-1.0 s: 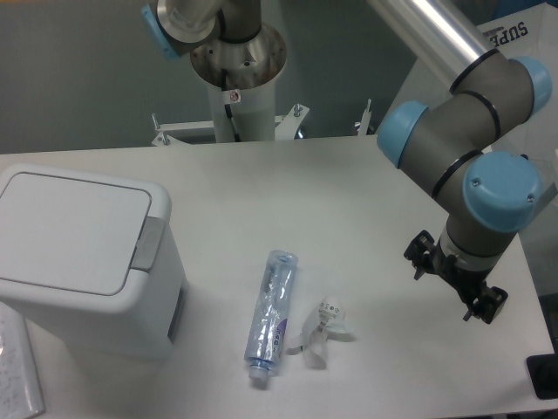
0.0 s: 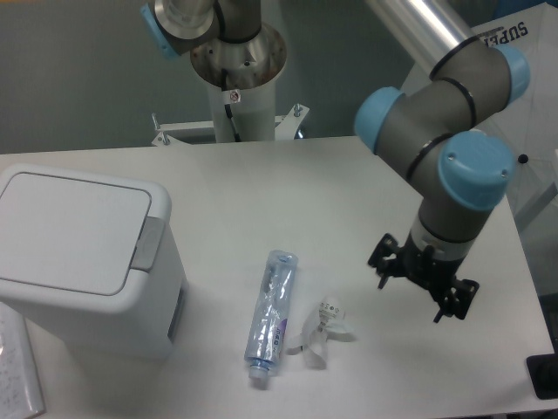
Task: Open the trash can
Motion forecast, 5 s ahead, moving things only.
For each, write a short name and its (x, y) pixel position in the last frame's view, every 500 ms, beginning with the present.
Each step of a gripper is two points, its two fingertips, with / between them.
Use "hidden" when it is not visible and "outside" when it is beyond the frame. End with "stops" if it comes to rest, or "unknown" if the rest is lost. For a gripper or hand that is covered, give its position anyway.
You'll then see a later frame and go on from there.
white trash can lid: (71, 232) (71, 232) (71, 232) (71, 232) (71, 232) (71, 232) (71, 232) (23, 202) (9, 194) stops
gripper: (436, 318)/(383, 289) (371, 350)/(316, 321) (293, 332)/(234, 300) (250, 313)/(185, 287) (227, 289)/(165, 264) (223, 290)/(160, 266) (219, 292)/(156, 270) (220, 292)/(157, 271) (231, 293)/(162, 272) (333, 305)/(259, 286) (462, 321)/(401, 304)

